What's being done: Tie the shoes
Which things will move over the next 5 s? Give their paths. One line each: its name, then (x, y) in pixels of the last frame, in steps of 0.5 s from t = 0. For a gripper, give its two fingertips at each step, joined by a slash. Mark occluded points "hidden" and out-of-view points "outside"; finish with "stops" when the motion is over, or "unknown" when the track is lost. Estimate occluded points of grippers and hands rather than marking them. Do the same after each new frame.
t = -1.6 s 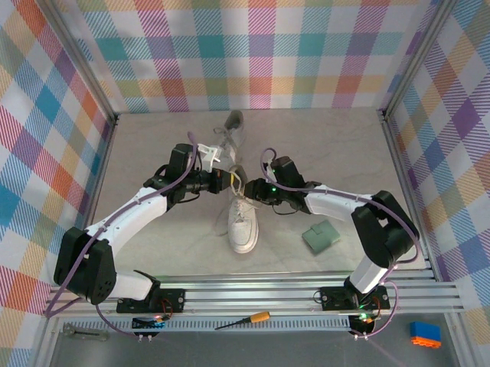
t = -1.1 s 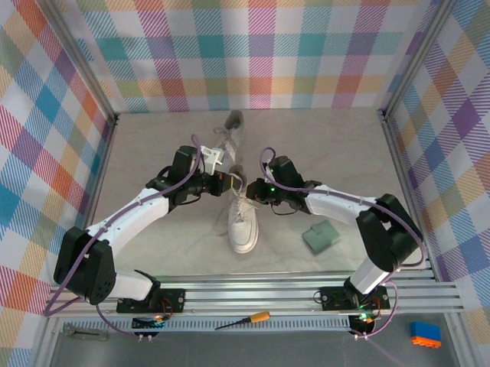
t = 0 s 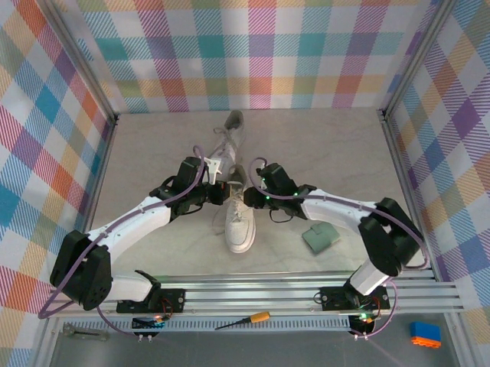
robot's right gripper: (246, 197)/(254, 198) (256, 199)/(257, 198) (245, 199)/(245, 199) (241, 199)/(241, 199) (240, 200)/(240, 200) (239, 202)/(240, 201) (237, 204)/(238, 202) (238, 204)/(238, 204) (242, 203)/(242, 203) (239, 203)/(239, 203) (236, 203)/(236, 203)

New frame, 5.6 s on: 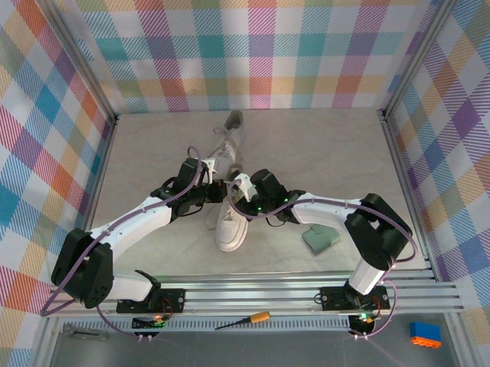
robot's left gripper: (225, 188)/(225, 188) (225, 188)/(225, 188) (221, 187)/(221, 187) (217, 190)/(218, 189) (214, 189)/(214, 189) (209, 187)/(210, 187) (210, 183)/(211, 183) (207, 179)/(208, 179) stops
robot's right gripper: (236, 205)/(237, 204) (235, 204)/(235, 204) (238, 204)/(238, 204) (246, 201)/(246, 201) (259, 198)/(259, 198) (266, 210)/(266, 210) (250, 215)/(253, 213) (243, 201)/(250, 195) (250, 195)/(256, 188) (243, 193)/(249, 186) (242, 190)/(244, 187)

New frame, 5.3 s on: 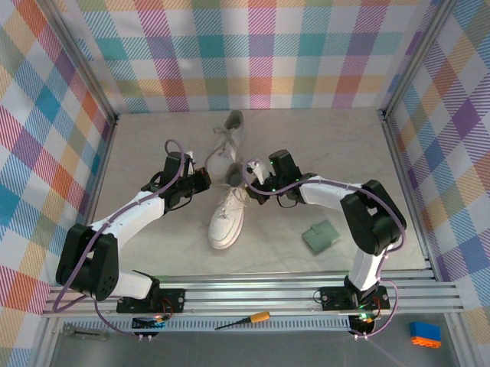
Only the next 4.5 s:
white sneaker: (229, 209) (229, 209) (229, 209) (229, 209) (229, 209) (229, 208) (235, 197) (255, 154) stops
robot's left gripper: (207, 178)/(208, 178) (204, 177)/(204, 177) (199, 182)/(199, 182) (197, 185)/(197, 185) (186, 191)/(205, 185) (164, 197)/(188, 188) (164, 199)/(188, 189) (158, 197)/(183, 188) (152, 189)/(179, 180) (145, 195)/(174, 191)
robot's right gripper: (245, 190)/(245, 190) (258, 192)/(258, 192) (261, 199)/(261, 199) (260, 202)/(260, 202) (258, 205)/(272, 201) (242, 174)/(259, 176) (251, 171)/(253, 171) (273, 123)/(275, 123) (264, 125)/(282, 125) (312, 173)/(339, 173)

